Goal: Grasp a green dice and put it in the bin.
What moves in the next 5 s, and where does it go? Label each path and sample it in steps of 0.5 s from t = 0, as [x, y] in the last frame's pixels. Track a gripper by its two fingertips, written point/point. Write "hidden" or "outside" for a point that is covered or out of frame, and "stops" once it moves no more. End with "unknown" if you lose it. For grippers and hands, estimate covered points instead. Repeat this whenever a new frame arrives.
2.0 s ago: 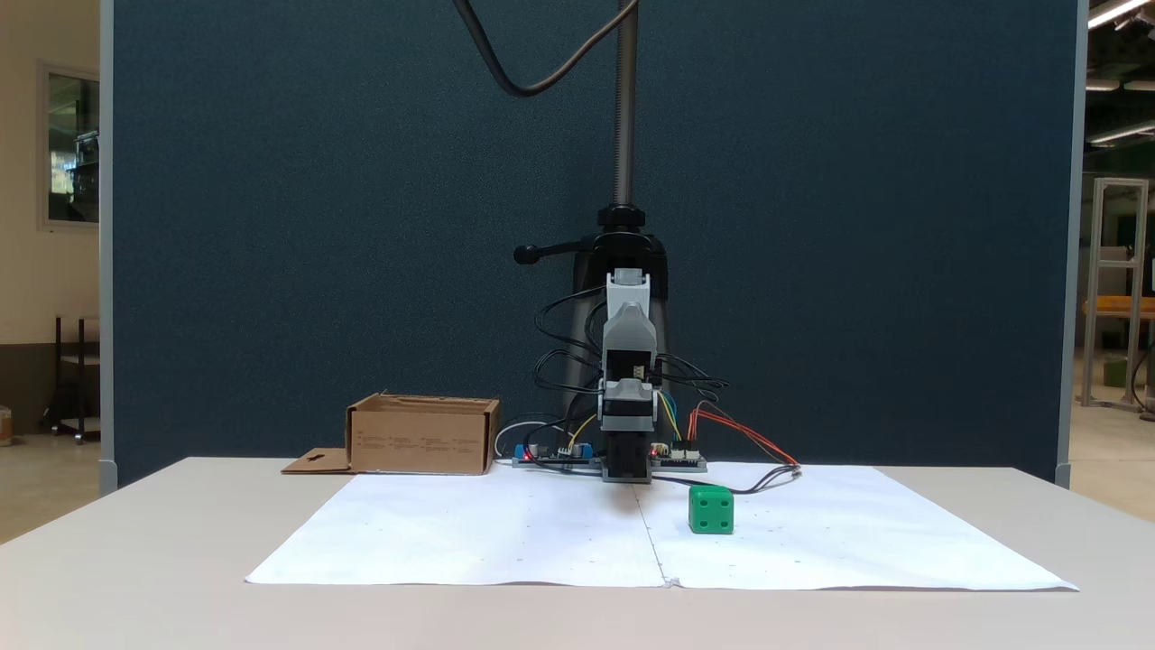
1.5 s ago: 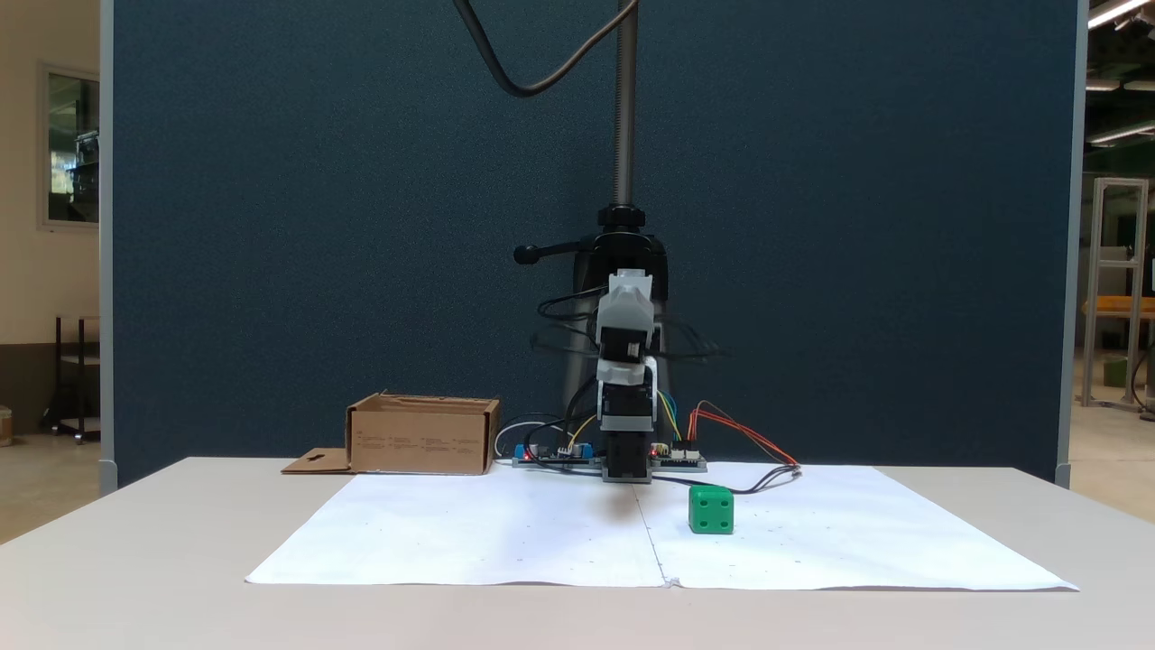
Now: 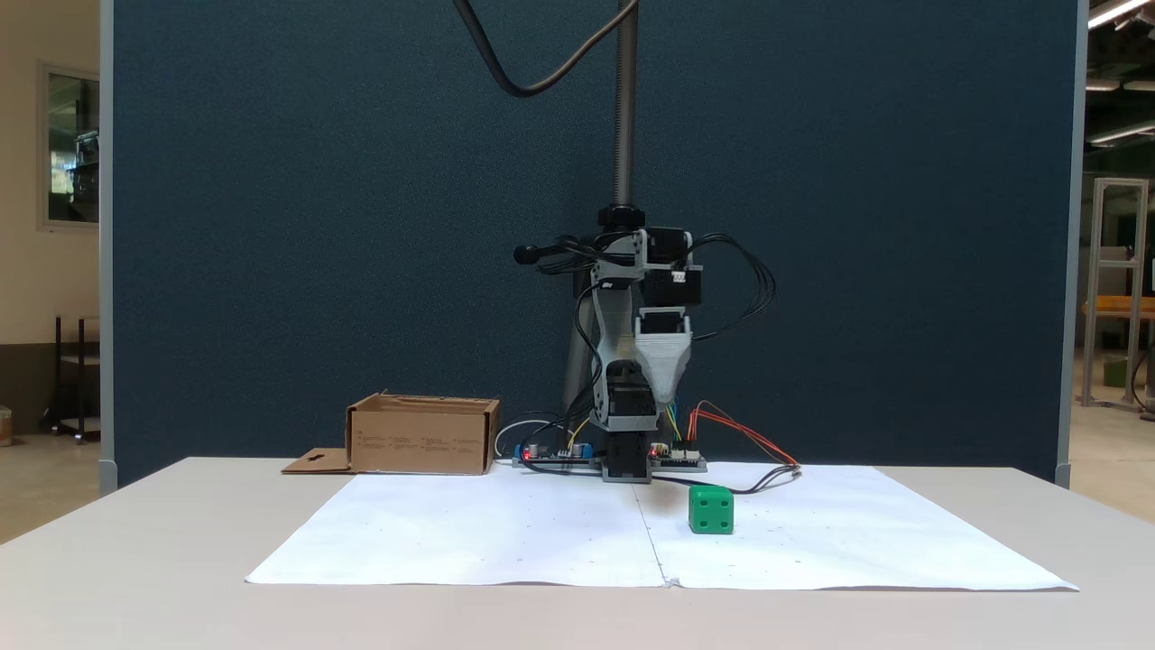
green dice: [711, 509] [711, 509] [711, 509] [711, 509] [711, 509] [711, 509] [711, 509] [711, 509] [711, 506] [709, 497] [598, 420]
grey robot gripper: [664, 403]/[662, 401] [678, 414]/[674, 412] [692, 425]/[685, 424] [706, 437]/[697, 435] [709, 460]/[698, 464] [711, 495]/[702, 493] [720, 515]/[711, 515] [713, 527]/[708, 521] [707, 530]/[707, 521] [700, 520]/[709, 511] [572, 438]/[605, 435]

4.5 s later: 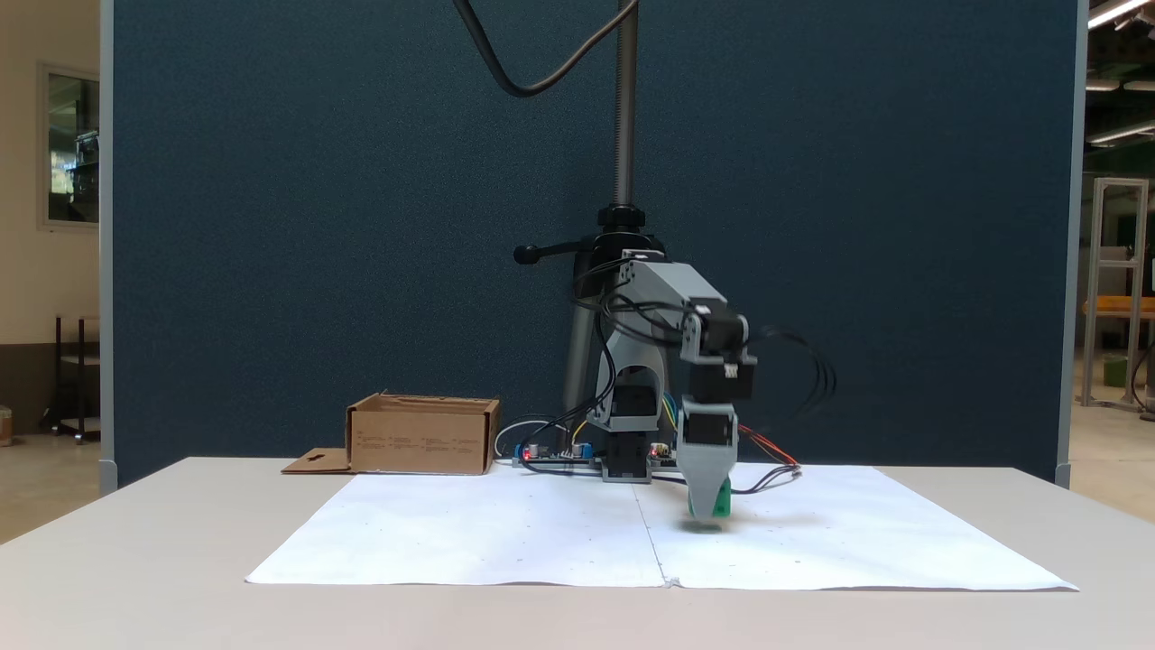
green dice: [709, 497] [598, 420] [476, 369] [428, 355] [427, 362] [419, 419] hidden hidden hidden hidden hidden
grey robot gripper: [700, 520]/[709, 511] [572, 438]/[605, 435] [442, 382]/[494, 385] [401, 363]/[445, 373] [403, 372]/[444, 379] [394, 368]/[444, 380] [387, 363]/[443, 379] [416, 322]/[467, 353] [591, 299]/[603, 339] [639, 343]/[640, 383] [637, 435]/[637, 446]

